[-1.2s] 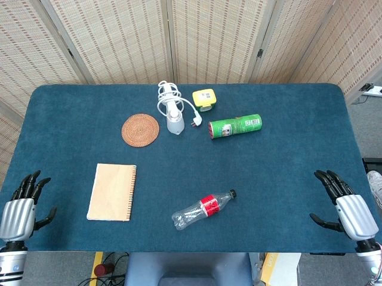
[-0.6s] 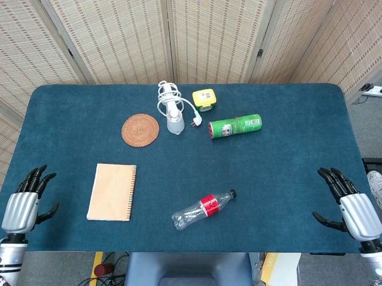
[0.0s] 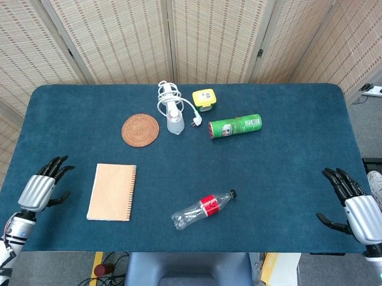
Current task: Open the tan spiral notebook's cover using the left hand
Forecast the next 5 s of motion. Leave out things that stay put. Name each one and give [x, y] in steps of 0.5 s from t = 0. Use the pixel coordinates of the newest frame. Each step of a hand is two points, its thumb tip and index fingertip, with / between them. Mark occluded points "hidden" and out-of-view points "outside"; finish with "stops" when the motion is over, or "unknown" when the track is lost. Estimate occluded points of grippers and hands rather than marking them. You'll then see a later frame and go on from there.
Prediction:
tan spiral notebook: [112, 192] [112, 192] [112, 192] [113, 192] [116, 191] [122, 190] [134, 187] [146, 182] [145, 184] [132, 187] [127, 189]
left robot hand: [70, 192]/[75, 167] [74, 196]/[77, 166] [81, 196]/[86, 166] [88, 197]/[96, 167] [95, 199]/[103, 168] [103, 199]/[110, 170] [114, 197]/[121, 168] [127, 189]/[135, 169] [129, 185]/[135, 179] [120, 182]/[126, 181] [135, 184]/[139, 182]

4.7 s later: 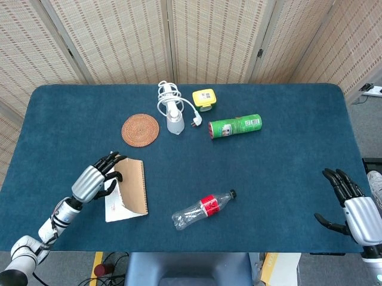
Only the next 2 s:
tan spiral notebook: [126, 189] [127, 189] [142, 189] stops
left robot hand: [115, 181]/[121, 181] [147, 187]/[152, 184] [174, 188]/[188, 175] [135, 169]/[138, 139] [83, 178]/[78, 150]
right robot hand: [315, 214]/[322, 172] [321, 216]/[331, 173] [324, 217]/[336, 175] [325, 216]/[336, 173] [319, 213]/[327, 171]

